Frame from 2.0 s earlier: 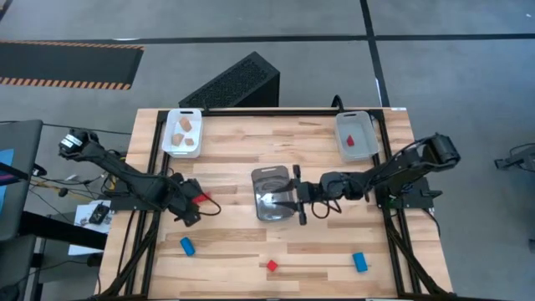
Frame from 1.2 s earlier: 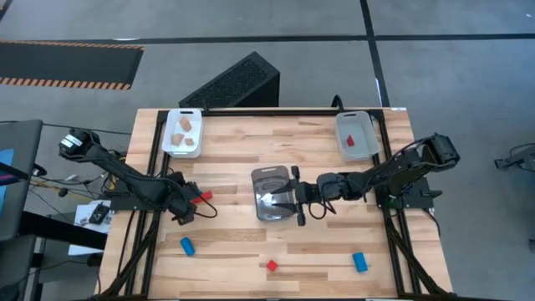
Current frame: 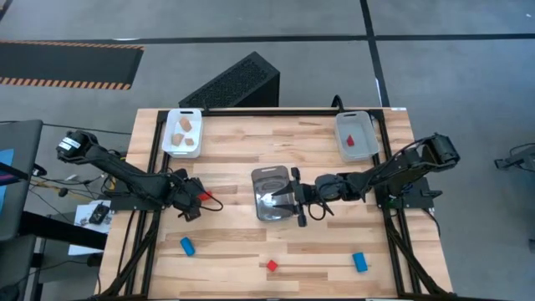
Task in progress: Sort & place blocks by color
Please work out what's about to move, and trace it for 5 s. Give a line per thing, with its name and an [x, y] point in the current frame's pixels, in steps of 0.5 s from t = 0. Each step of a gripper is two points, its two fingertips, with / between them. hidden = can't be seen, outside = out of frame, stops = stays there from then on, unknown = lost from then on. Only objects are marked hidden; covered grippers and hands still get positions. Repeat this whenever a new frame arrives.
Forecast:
long red block: [201, 197] [201, 197] [206, 192] [220, 189] [236, 196] [244, 198] [251, 196] [255, 199] [265, 195] [288, 183] [311, 170]
robot's left gripper: [196, 190]/[200, 200] [196, 191]/[200, 201] [199, 194]/[200, 198] [215, 183]/[217, 187] [235, 199]/[236, 204] [242, 199]/[241, 203] [249, 196]/[247, 200] [252, 197]/[250, 202] [252, 198]/[250, 203] [252, 187]/[251, 200] [258, 189]/[257, 203]
robot's right gripper: [273, 206]/[272, 195] [273, 209]/[272, 197] [273, 207]/[272, 196] [272, 199]/[272, 189] [270, 204]/[268, 196] [267, 205]/[263, 195] [260, 205]/[252, 192] [259, 208]/[253, 198] [258, 200]/[256, 197] [282, 194]/[281, 191] [314, 173]/[314, 170]

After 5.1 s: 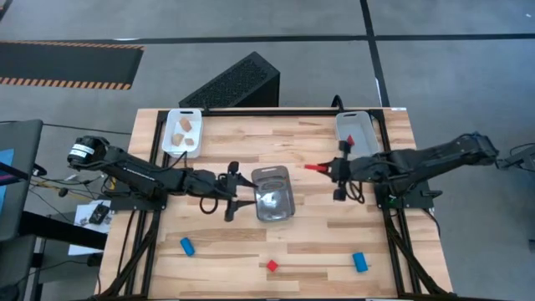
long red block: [315, 168] [336, 142] hidden [354, 143] stops
red triangular block: [350, 140] hidden [366, 147] stops
robot's left gripper: [259, 187]/[258, 201] [260, 182]/[260, 196] [266, 183]/[268, 195] [266, 183]/[268, 195] [263, 180]/[267, 193] [262, 177]/[266, 190] [272, 182]/[271, 196] [275, 226]/[269, 240] [287, 248]/[279, 260] [281, 263]/[273, 275] [275, 259]/[270, 268]
robot's right gripper: [317, 171]/[318, 168] [335, 143]/[337, 140] [351, 134]/[354, 133] [349, 140]/[352, 138] [345, 135]/[352, 130] [332, 142]/[336, 137] [313, 173]/[314, 167] [304, 194]/[305, 188] [300, 204]/[300, 198] [301, 218]/[301, 212] [301, 219]/[301, 213]

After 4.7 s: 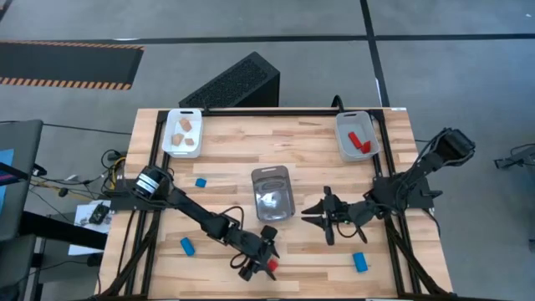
red cube: [272, 265] [274, 263] [281, 250] [289, 237] [291, 237] [291, 238] [291, 234] [301, 202] hidden hidden hidden
robot's left gripper: [279, 259]/[273, 271] [275, 259]/[272, 265] [281, 240]/[280, 246] [290, 233]/[289, 241] [291, 232]/[290, 239] [290, 234]/[289, 241] [289, 234]/[288, 241] [285, 204]/[287, 220] [266, 175]/[271, 189] [261, 166]/[266, 178] [260, 169]/[264, 181]
robot's right gripper: [302, 220]/[302, 213] [299, 216]/[299, 210] [302, 220]/[302, 213] [298, 244]/[297, 232] [293, 246]/[293, 231] [289, 246]/[288, 232] [289, 242]/[289, 236] [295, 212]/[297, 204] [334, 141]/[340, 136] [347, 130]/[353, 128] [344, 139]/[352, 135]

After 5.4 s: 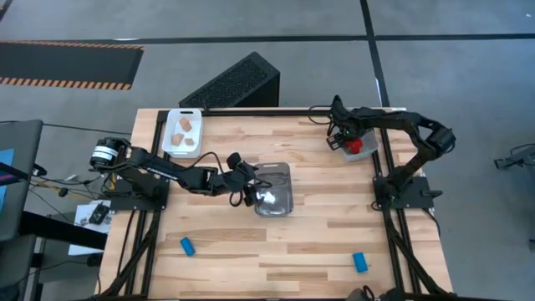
robot's left gripper: [259, 169]/[264, 180] [259, 171]/[264, 182] [257, 170]/[263, 182] [239, 174]/[247, 185] [236, 180]/[242, 191] [233, 191]/[239, 203] [202, 191]/[210, 200] [196, 193]/[204, 201] [184, 184]/[196, 192] [193, 175]/[206, 183] [199, 176]/[208, 181]
robot's right gripper: [342, 142]/[352, 137] [348, 132]/[359, 128] [345, 130]/[352, 127] [326, 151]/[330, 147] [302, 208]/[302, 201] [293, 225]/[292, 218] [279, 230]/[278, 222] [277, 224]/[277, 212] [273, 212]/[274, 198] [274, 214]/[276, 200] [276, 217]/[277, 203]

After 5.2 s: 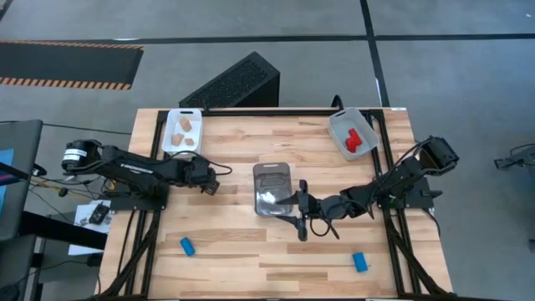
blue cube: hidden hidden hidden hidden hidden hidden hidden [240, 188] [248, 189] [255, 190] [258, 190]
robot's left gripper: [201, 177]/[206, 180] [214, 181]/[217, 184] [213, 181]/[213, 189] [214, 176]/[210, 190] [210, 174]/[206, 187] [208, 178]/[204, 188] [209, 182]/[208, 187] [240, 181]/[240, 187] [249, 185]/[250, 190] [254, 186]/[256, 192] [258, 187]/[259, 193]
robot's right gripper: [276, 217]/[277, 203] [275, 218]/[276, 204] [275, 217]/[277, 204] [277, 218]/[278, 204] [278, 219]/[279, 205] [279, 220]/[280, 206] [279, 220]/[280, 206] [271, 208]/[275, 198] [255, 197]/[260, 188] [254, 193]/[259, 184] [256, 193]/[258, 190]

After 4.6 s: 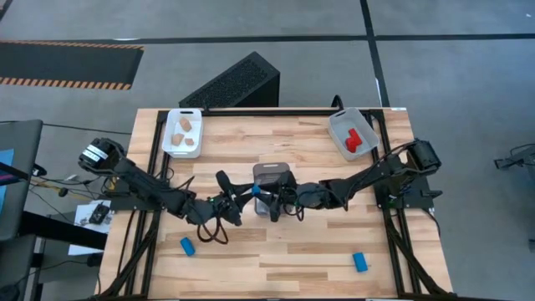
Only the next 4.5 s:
blue cube: [256, 190] [258, 191] [273, 179] hidden hidden hidden hidden [268, 196] stops
robot's left gripper: [254, 186]/[256, 192] [258, 187]/[259, 194] [252, 175]/[258, 192] [238, 160]/[247, 176] [230, 154]/[239, 168] [228, 158]/[238, 172] [221, 201]/[226, 212] [211, 250]/[210, 262] [190, 239]/[183, 254] [189, 236]/[182, 248]
robot's right gripper: [254, 193]/[258, 186] [257, 193]/[258, 191] [273, 185]/[274, 183] [269, 187]/[270, 184] [270, 199]/[271, 197] [268, 198]/[271, 189] [274, 204]/[277, 192] [296, 217]/[297, 206] [292, 222]/[294, 211] [292, 223]/[294, 211]

